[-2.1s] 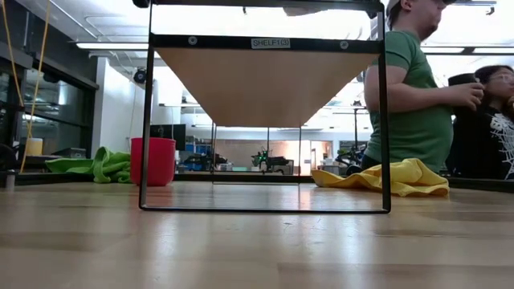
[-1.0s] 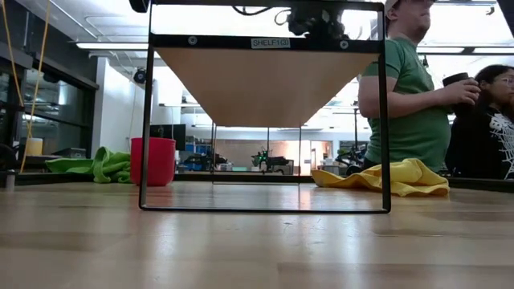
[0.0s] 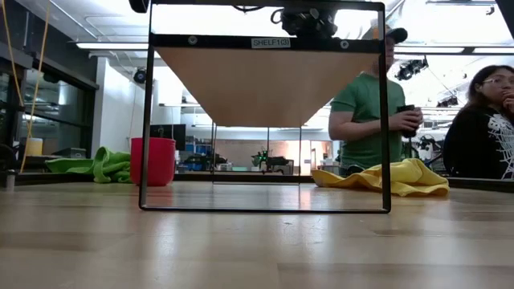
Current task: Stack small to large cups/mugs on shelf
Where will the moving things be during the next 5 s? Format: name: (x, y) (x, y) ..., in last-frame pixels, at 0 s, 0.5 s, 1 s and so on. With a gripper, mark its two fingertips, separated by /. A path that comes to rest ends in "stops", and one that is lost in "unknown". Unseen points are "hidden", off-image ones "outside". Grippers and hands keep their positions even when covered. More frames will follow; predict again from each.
robot's right gripper: (306, 71)/(310, 74) (306, 68)/(310, 71) (305, 56)/(309, 59) (324, 27)/(326, 32) outside outside outside outside outside stops

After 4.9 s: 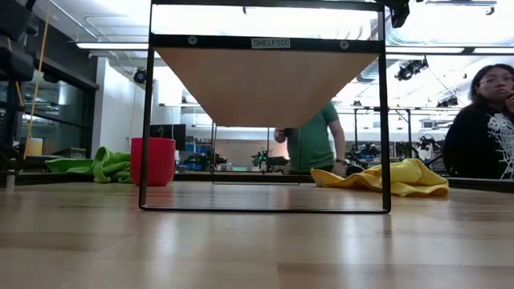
olive yellow mug: hidden hidden hidden (63, 11) hidden hidden hidden hidden (224, 17) (228, 34) (229, 44)
robot's left gripper: outside outside outside outside outside outside outside (214, 2)/outside (212, 31)/(213, 29) (215, 61)/(216, 61) (216, 63)/(218, 62)

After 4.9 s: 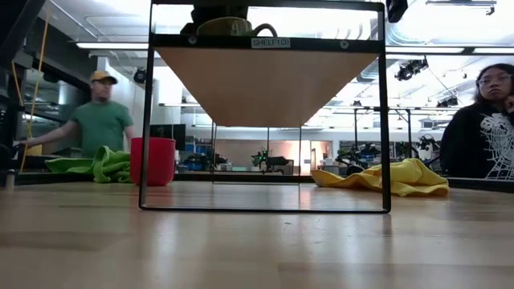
olive yellow mug: (229, 43) (230, 49) (231, 53) (233, 53) (235, 53) (237, 52) stops
robot's left gripper: (217, 62)/(218, 62) (220, 69)/(221, 69) (221, 69)/(224, 67) (227, 69)/(232, 65) (231, 66)/(237, 62) (237, 63)/(243, 57) (235, 64)/(243, 56) (231, 65)/(245, 50) (231, 38)/(243, 18) outside outside

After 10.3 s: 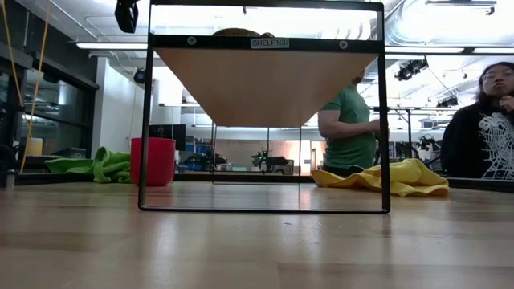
large gray mug: hidden hidden hidden hidden hidden hidden (320, 12) (320, 27) (316, 33) (313, 36) (310, 43)
robot's right gripper: outside outside outside outside outside outside (333, 17)/(333, 17) (328, 50)/(328, 50) (327, 53)/(327, 53) (326, 58)/(326, 58) (324, 58)/(326, 59)

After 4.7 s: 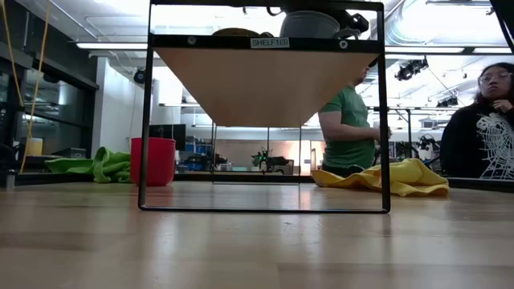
large gray mug: (312, 38) (309, 47) stops
robot's left gripper: outside outside outside outside outside outside outside outside outside (147, 88)/(158, 82) (151, 118)/(159, 115)
robot's right gripper: (325, 58)/(325, 58) (322, 58)/(327, 61) (311, 56)/(318, 61) (309, 41)/(315, 46) outside/(328, 2) (375, 13)/(377, 21) outside outside outside outside outside

